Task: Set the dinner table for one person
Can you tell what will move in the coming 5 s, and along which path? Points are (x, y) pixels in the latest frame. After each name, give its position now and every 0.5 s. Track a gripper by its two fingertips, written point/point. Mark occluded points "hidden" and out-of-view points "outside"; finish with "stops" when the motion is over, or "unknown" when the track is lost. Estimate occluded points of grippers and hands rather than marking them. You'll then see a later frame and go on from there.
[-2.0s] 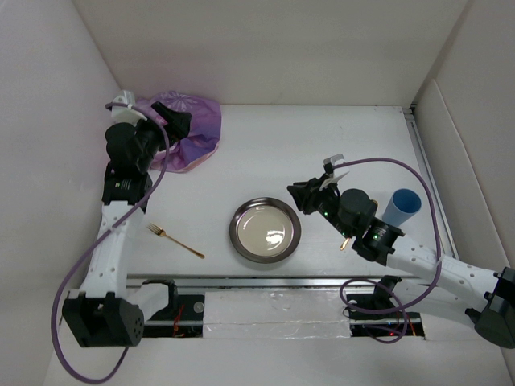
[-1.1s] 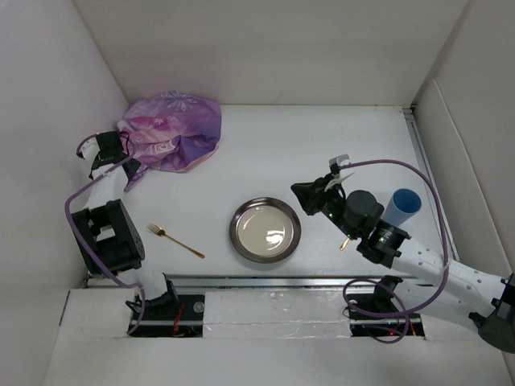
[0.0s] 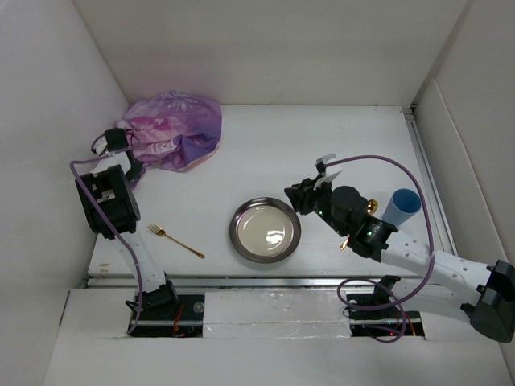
purple Elsa cloth placemat: (171, 133) (169, 133) (171, 133) (171, 133) (195, 136) (231, 145) stops
robot's left gripper: (137, 175)/(138, 174) (177, 147)/(179, 146) (124, 190)/(131, 181) (140, 180)/(141, 178) (267, 142)/(269, 142) (266, 155)/(275, 151) (180, 185)/(184, 177) (173, 192)/(176, 183) (171, 187)/(172, 183) (170, 187)/(172, 181) (168, 180)/(168, 178)
robot's right gripper: (285, 187)/(291, 185) (285, 187)/(292, 184) (285, 188)/(291, 185) (283, 189)/(290, 186) (290, 183)/(297, 181) (311, 173)/(316, 173) (303, 169)/(313, 172) (309, 157)/(319, 163) (305, 154)/(312, 161) (303, 148)/(306, 153) (304, 154)/(304, 154)

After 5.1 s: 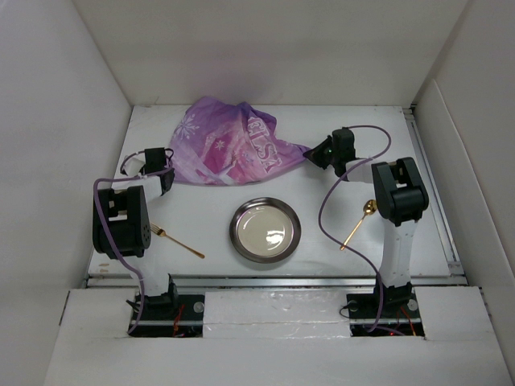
purple Elsa cloth placemat: (232, 144) (226, 135) (252, 143) (262, 131) (266, 103) (266, 138) (266, 150) (267, 154) stops
robot's left gripper: (167, 179)/(167, 177) (129, 95)/(129, 94) (139, 74)/(140, 72) (171, 65)/(172, 64) (171, 76)/(172, 75) (190, 166)/(191, 165) (189, 176)/(189, 175) (187, 188)/(188, 186) (181, 191)/(186, 182) (184, 162)/(187, 161) (190, 167)/(196, 166)
robot's right gripper: (305, 153)/(305, 153) (332, 94)/(332, 94) (373, 70)/(373, 70) (354, 52)/(354, 52) (359, 68)/(359, 68) (337, 158)/(337, 158) (338, 181)/(338, 181) (343, 185)/(343, 185) (339, 176)/(347, 180) (297, 230)/(309, 227) (290, 227)/(290, 227)

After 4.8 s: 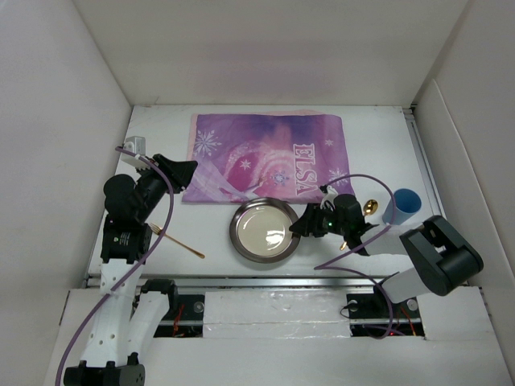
round metal plate: (265, 230) (263, 228) (261, 183) (261, 155) (262, 158) stops
gold fork: (175, 240) (175, 240) (175, 240) (175, 240) (175, 240) (175, 240) (175, 240) (175, 240) (175, 240) (179, 232) (178, 214)
robot's left gripper: (189, 162)/(195, 161) (188, 169)/(195, 167) (186, 170)/(193, 168) (186, 170)/(193, 169) (178, 172)/(187, 169) (172, 192)/(179, 186) (171, 227)/(178, 221) (168, 243)/(175, 235) (174, 242)/(180, 235) (177, 231)/(179, 229) (178, 227)/(179, 226)
robot's right gripper: (289, 228)/(298, 228) (289, 225)/(289, 225) (282, 156)/(282, 156) (285, 154)/(285, 154) (281, 153)/(286, 158) (292, 146)/(305, 150) (304, 163)/(319, 164) (310, 166)/(325, 166) (323, 163)/(337, 164) stops

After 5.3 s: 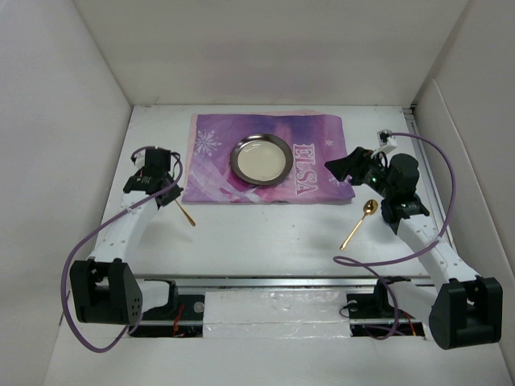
gold fork: (177, 202) (202, 171) (213, 162) stops
robot's left gripper: (172, 196)/(174, 195) (201, 143)/(203, 143) (214, 148)/(216, 148) (212, 152)/(213, 152) (211, 152)/(213, 152) (210, 155)/(213, 155) (208, 138)/(214, 137) (190, 163)/(192, 163) (201, 199)/(204, 200) (194, 203)/(199, 205) (189, 204)/(194, 207)
robot's right gripper: (325, 163)/(338, 164) (316, 167)/(329, 168) (308, 172)/(322, 173) (308, 172)/(322, 172) (307, 173)/(320, 173) (307, 172)/(321, 172) (313, 171)/(322, 171) (341, 199)/(343, 199) (356, 220)/(363, 225) (357, 221)/(362, 224) (355, 225)/(360, 228)

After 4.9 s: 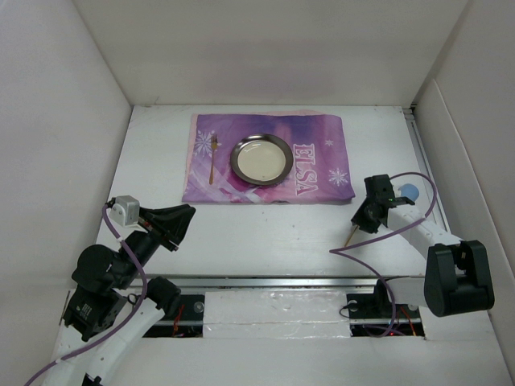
gold spoon: (358, 223) (356, 222) (345, 215) (320, 171) (305, 157) stops
blue plastic cup: (406, 203) (409, 204) (423, 205) (430, 206) (435, 207) (436, 207) (436, 207) (431, 206) (425, 206) (424, 206) hidden
robot's left gripper: (190, 204)/(194, 206) (186, 205)/(190, 207) (185, 204)/(190, 206) (190, 200)/(195, 202) (191, 199)/(196, 200) (190, 198)/(196, 200) (191, 198)/(196, 200) (189, 204)/(194, 206) (183, 213)/(188, 216) stops
robot's right gripper: (355, 224)/(360, 227) (354, 226)/(357, 228) (346, 220)/(346, 220) (315, 171)/(315, 171) (308, 162)/(308, 162) (305, 158)/(305, 158) (302, 158)/(311, 160) (397, 171)/(397, 171) (438, 207)/(441, 231) (435, 199)/(441, 224) (438, 198)/(438, 198)

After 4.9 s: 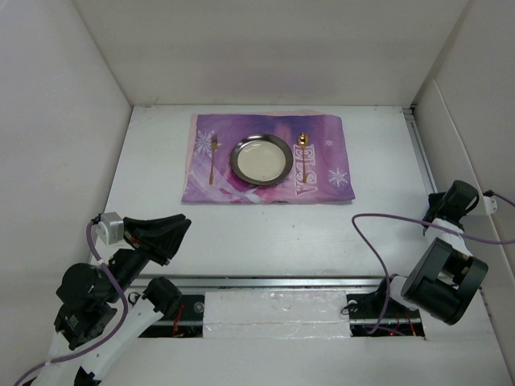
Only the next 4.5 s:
blue plastic cup: hidden (413, 137) (348, 119) (338, 124) (335, 124) (333, 122) (331, 120) (325, 117) stops
robot's left gripper: (184, 214)/(190, 218) (191, 209)/(197, 213) (197, 203)/(203, 205) (201, 200)/(207, 202) (200, 199)/(205, 200) (201, 199)/(206, 200) (201, 199)/(207, 200) (201, 199)/(206, 200) (192, 198)/(206, 200) (172, 191)/(190, 192)
robot's right gripper: (439, 197)/(439, 198) (406, 131)/(406, 131) (340, 116)/(340, 116) (328, 122)/(328, 122) (324, 122)/(325, 122) (316, 112)/(328, 114) (313, 106)/(327, 108) (311, 99)/(325, 101) (321, 93)/(337, 96) (374, 147)/(397, 153)

